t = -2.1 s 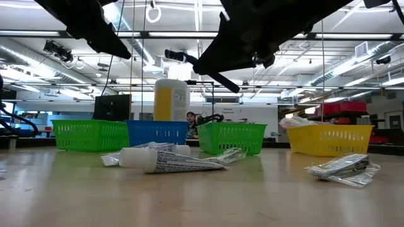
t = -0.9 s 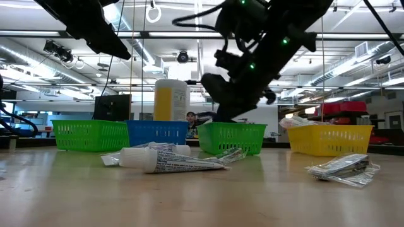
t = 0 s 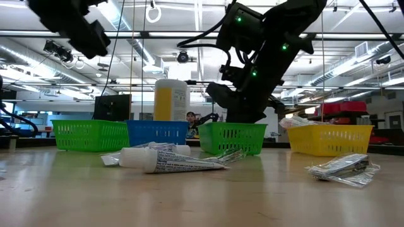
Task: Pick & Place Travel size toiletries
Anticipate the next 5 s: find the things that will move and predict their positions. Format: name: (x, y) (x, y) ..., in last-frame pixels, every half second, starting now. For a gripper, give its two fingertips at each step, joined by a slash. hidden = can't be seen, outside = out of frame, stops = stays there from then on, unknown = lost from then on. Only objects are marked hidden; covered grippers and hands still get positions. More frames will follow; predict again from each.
robot's left gripper: (106, 54)/(94, 40) (39, 100)/(4, 88) (5, 135)/outside outside outside outside (59, 115)/(45, 115) (97, 96)/(97, 95) (95, 123)/(97, 124) (97, 139)/(100, 141) (101, 117)/(104, 118)
robot's right gripper: (226, 133)/(231, 133) (218, 129)/(226, 129) (203, 95)/(213, 98) (200, 92)/(211, 96) (200, 92)/(211, 96) stops

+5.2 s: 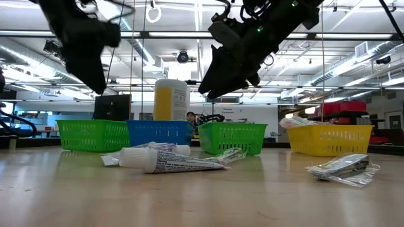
clear plastic-wrapped toiletry: hidden hidden hidden hidden hidden hidden hidden hidden (26, 117) (104, 82) (144, 105)
robot's left gripper: (101, 94)/(104, 89) (40, 79)/(34, 58) outside outside outside outside outside outside outside (123, 84)/(125, 83) (167, 99)/(170, 98)
robot's right gripper: (200, 92)/(209, 97) (199, 89)/(208, 95) (199, 89)/(208, 95) (199, 89)/(207, 94) (198, 88)/(206, 93) (196, 84)/(204, 90) (196, 84)/(204, 90) (196, 84)/(204, 90) (196, 84)/(204, 90) (208, 94)/(214, 99) (235, 104)/(237, 108)

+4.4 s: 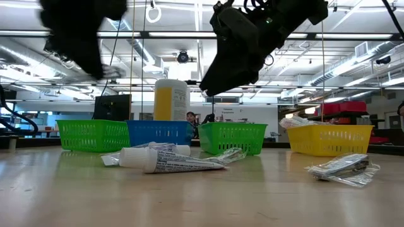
clear plastic-wrapped toiletry: (93, 76) (133, 99) (165, 117) hidden hidden hidden hidden hidden hidden hidden hidden
robot's left gripper: (99, 80)/(101, 78) (160, 92)/(163, 91) (168, 122)/(171, 122) (172, 135)/(175, 135) (168, 135)/(173, 136) (169, 99)/(173, 98) (165, 78)/(170, 72) (167, 113)/(173, 112) (164, 135)/(170, 139) (171, 139)/(176, 140) (170, 142)/(176, 144)
robot's right gripper: (201, 88)/(207, 94) (233, 106)/(236, 110) (238, 106)/(240, 108) (241, 108)/(242, 109) (241, 108)/(242, 109) (241, 108)/(241, 109) (232, 107)/(234, 108) stops

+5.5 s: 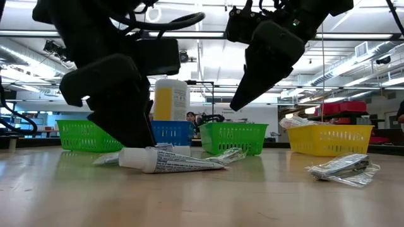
white toothpaste tube with purple print: (145, 154) (145, 154) (144, 146) (126, 108) (115, 89) hidden hidden hidden hidden hidden hidden
robot's left gripper: (157, 155)/(156, 161) (157, 158)/(156, 162) (157, 158)/(157, 160) (135, 114)/(136, 114) (113, 85)/(117, 86) (118, 132)/(121, 133) (116, 136)/(123, 138) (127, 103)/(133, 103) (127, 64)/(133, 59) (125, 67)/(130, 64) (125, 67)/(130, 64)
robot's right gripper: (233, 109)/(234, 109) (233, 108)/(234, 109) (233, 109)/(234, 110) (234, 109)/(235, 110) (230, 106)/(231, 107) (227, 104)/(228, 106) (227, 104)/(228, 106) (232, 103)/(228, 105) (234, 128)/(220, 125) (233, 144)/(218, 143) (236, 166)/(219, 161)

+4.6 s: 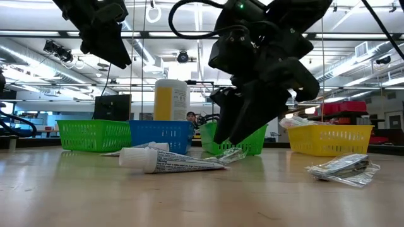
clear plastic-wrapped toiletry: (222, 158) (226, 157) (230, 156) (215, 88) (182, 61) hidden hidden hidden hidden hidden hidden
robot's left gripper: (125, 67)/(130, 64) (125, 67)/(130, 64) (125, 68)/(130, 64) (125, 68)/(130, 64) (132, 59)/(135, 53) (133, 56)/(136, 50) (133, 56)/(135, 50) (129, 51)/(128, 44) (153, 65)/(152, 53) (168, 92)/(170, 82) (169, 98)/(168, 87)
robot's right gripper: (234, 144)/(218, 143) (235, 166)/(220, 161) (231, 159)/(225, 159) (217, 92)/(213, 94) (180, 61)/(181, 62) (166, 109)/(169, 109) (163, 113)/(168, 114) (174, 85)/(177, 89) (202, 93)/(201, 97) (212, 92)/(209, 98) (211, 91)/(209, 99)

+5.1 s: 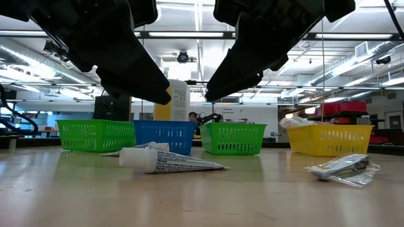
white toothpaste tube with black text: (170, 161) (170, 161) (170, 161) (186, 165) (193, 166) (193, 166) (145, 129) (112, 96) (103, 110) hidden hidden
robot's left gripper: (169, 99)/(167, 87) (170, 128)/(170, 118) (165, 141)/(164, 134) (172, 169)/(172, 174) (171, 174)/(161, 184) (166, 174)/(160, 180) (135, 130)/(130, 132) (97, 84)/(98, 85) (90, 109)/(94, 112) (96, 127)/(101, 131) (107, 119)/(113, 122)
robot's right gripper: (211, 91)/(209, 99) (211, 96)/(210, 102) (210, 96)/(210, 102) (207, 92)/(207, 99) (208, 93)/(208, 100) (210, 92)/(209, 100) (212, 96)/(212, 104) (213, 96)/(212, 104) (213, 96)/(212, 104) (214, 95)/(213, 104) (262, 115)/(247, 126)

